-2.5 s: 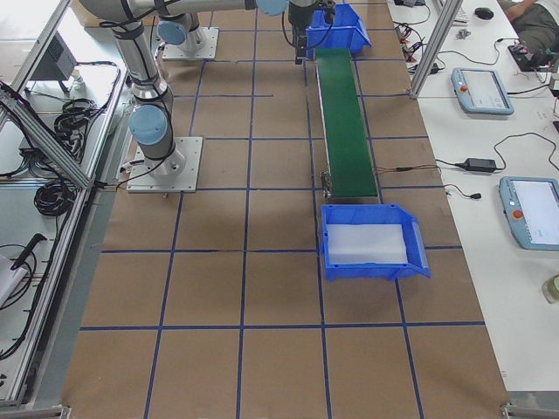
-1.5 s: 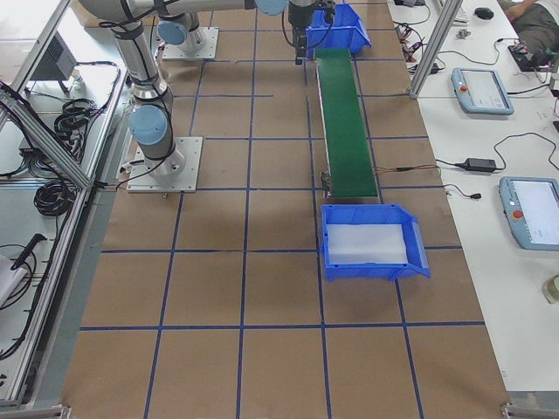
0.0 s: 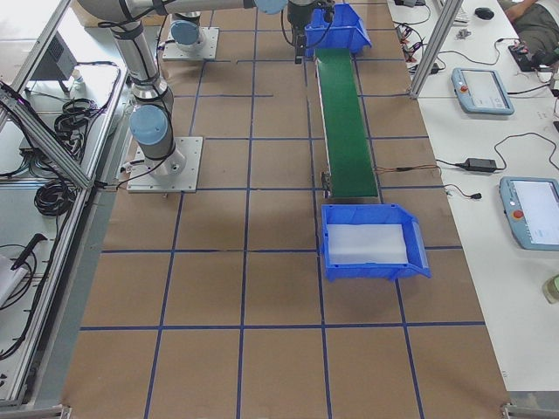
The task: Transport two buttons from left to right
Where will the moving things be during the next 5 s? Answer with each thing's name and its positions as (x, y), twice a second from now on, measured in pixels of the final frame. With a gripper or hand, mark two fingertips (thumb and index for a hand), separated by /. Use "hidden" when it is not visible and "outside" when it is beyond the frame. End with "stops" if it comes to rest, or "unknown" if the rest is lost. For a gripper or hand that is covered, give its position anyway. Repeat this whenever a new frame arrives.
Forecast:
robot's left gripper: outside/(327, 10) (324, 17)/(325, 28) (320, 22)/(320, 33) (318, 25)/(317, 35) (316, 27)/(316, 37) (316, 28)/(315, 36) (319, 20)/(319, 25) (323, 9)/(323, 14) (330, 31)/(332, 36) (324, 43)/(328, 48) (327, 49)/(329, 54)

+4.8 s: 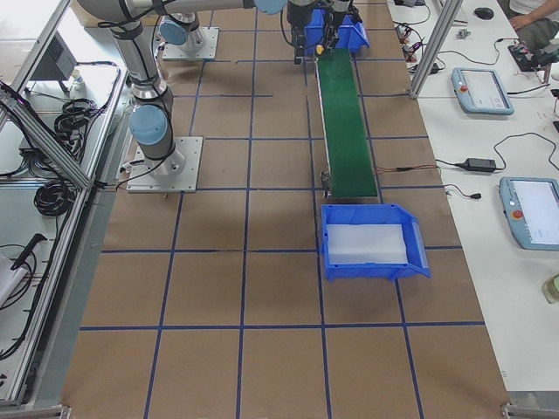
yellow-capped push button: (325, 49) (329, 53) (331, 55) (331, 58) (332, 60) (332, 61) (332, 63) (333, 64) (333, 66) stops
person's hand: (514, 22)/(510, 27) (524, 31)/(517, 34) (528, 34)/(520, 37) stops
robot's left gripper: (323, 47)/(326, 52) (330, 52)/(331, 57) (332, 45)/(334, 54) (333, 18)/(336, 28) (322, 13)/(326, 22) (317, 22)/(321, 30) (316, 30)/(319, 39) (316, 30)/(320, 38) (318, 32)/(322, 40) (318, 35)/(321, 43) (318, 29)/(320, 39)

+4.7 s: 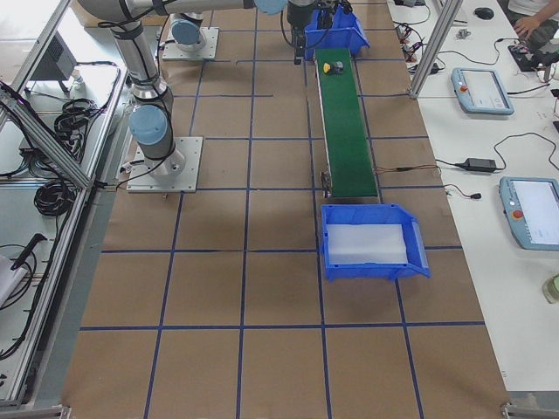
yellow-capped push button: (334, 68) (334, 70) (334, 72) (334, 74) (335, 77) (335, 79) (336, 81) (336, 84) (336, 86) stops
robot's left gripper: (317, 33)/(320, 42) (319, 26)/(321, 37) (323, 23)/(326, 33) (320, 31)/(324, 39) (320, 37)/(325, 43) (317, 41)/(323, 47) (317, 44)/(321, 49) (319, 44)/(321, 47) (322, 36)/(324, 39) (332, 9)/(334, 13) (338, 24)/(341, 28)

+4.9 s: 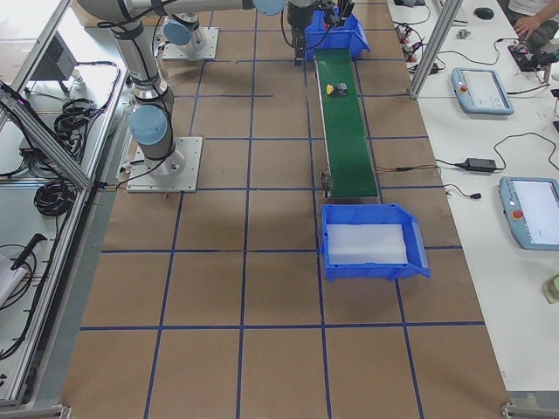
yellow-capped push button: (337, 90) (337, 92) (338, 94) (338, 96) (338, 99) (339, 101) (339, 103) (339, 106) (340, 108) (340, 111) (341, 113)
red-capped push button: hidden hidden (334, 53) (334, 55) (334, 58) (334, 60) (334, 63) (335, 65) (335, 66) (336, 69) (336, 71)
person's hand: (527, 35)/(519, 38) (527, 35)/(519, 38) (527, 36)/(519, 38) (525, 30)/(518, 34) (523, 20)/(516, 25) (520, 10)/(515, 16) (521, 10)/(515, 16) stops
robot's left gripper: (338, 20)/(340, 24) (339, 48)/(341, 52) (340, 52)/(341, 57) (340, 52)/(341, 57) (341, 45)/(343, 54) (324, 6)/(327, 16) outside outside stops

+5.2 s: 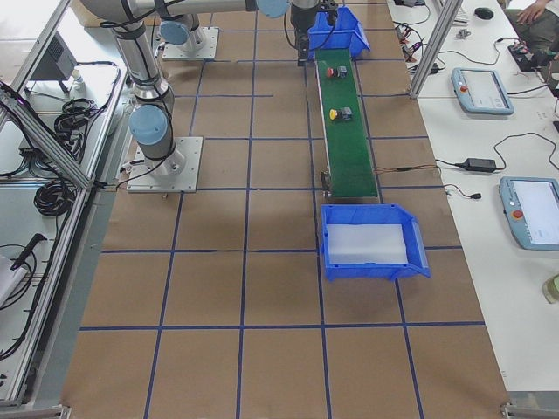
yellow-capped push button: (341, 114) (341, 116) (341, 119) (342, 121) (342, 124) (343, 126) (343, 129) (344, 131) (344, 134) (345, 136) (345, 138)
person's hand: (521, 12)/(516, 20) (529, 24)/(524, 31) (536, 35)/(531, 43) (537, 40)/(533, 48) (534, 39)/(529, 47) (531, 39)/(525, 47) stops
robot's left gripper: outside outside outside outside/(286, 2) outside/(285, 5) stops
robot's right gripper: (298, 49)/(301, 66) (298, 52)/(300, 68) (305, 63)/(307, 80) (337, 100)/(341, 116) (348, 119)/(353, 136) (350, 125)/(355, 143) (352, 130)/(356, 148) stops

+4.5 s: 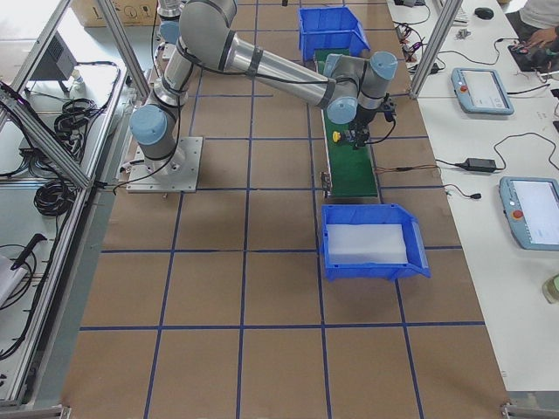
yellow-capped push button: (345, 136) (345, 138) (346, 141) (350, 146) (353, 150) (352, 186) (351, 212) (352, 235) (352, 251) stops
robot's right gripper: (351, 131)/(356, 149) (352, 130)/(356, 147) (351, 134)/(355, 148) (352, 139)/(355, 147) (360, 149)/(363, 158) (360, 188)/(362, 198) (357, 218)/(358, 229) (360, 222)/(361, 235) (363, 201)/(367, 225) (366, 145)/(372, 165) (361, 106)/(364, 123)

